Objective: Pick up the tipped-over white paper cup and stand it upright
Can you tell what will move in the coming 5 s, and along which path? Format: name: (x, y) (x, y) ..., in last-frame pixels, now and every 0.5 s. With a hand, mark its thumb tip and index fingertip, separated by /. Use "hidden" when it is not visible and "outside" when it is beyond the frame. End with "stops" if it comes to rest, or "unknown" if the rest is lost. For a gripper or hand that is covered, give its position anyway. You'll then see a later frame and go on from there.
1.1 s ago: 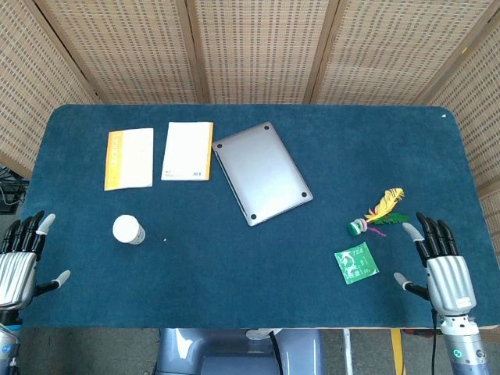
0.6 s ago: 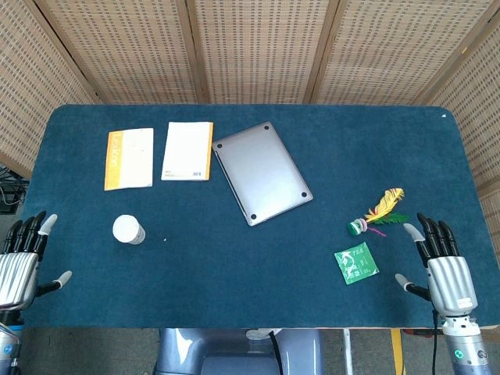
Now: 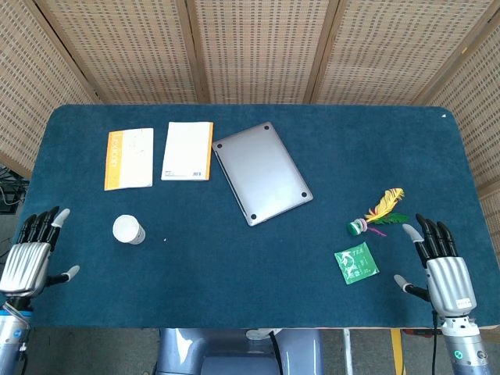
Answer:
white paper cup: (129, 230) (129, 230) (129, 230) (129, 230) (133, 231) (154, 229) (165, 231) (152, 233) (146, 233) stops
left robot hand: (78, 267)/(68, 210) (105, 253)/(107, 206) (119, 249)/(123, 205) (127, 247)/(131, 207) (134, 245)/(137, 217) (153, 241)/(156, 215) (163, 243)/(167, 218) (147, 246)/(150, 216) (141, 248)/(146, 205) (149, 250)/(155, 212) (151, 248)/(158, 218)

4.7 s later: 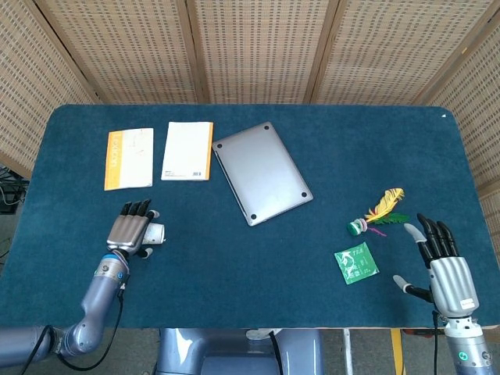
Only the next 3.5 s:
white paper cup: (146, 233) (146, 233) (155, 228) (173, 222) (169, 228) (165, 232) stops
left robot hand: (152, 250)/(158, 214) (151, 247)/(158, 220) (159, 239)/(164, 215) (177, 234)/(180, 208) (172, 240)/(174, 212) (165, 245)/(166, 211) (145, 245)/(141, 198) (109, 248)/(103, 199)

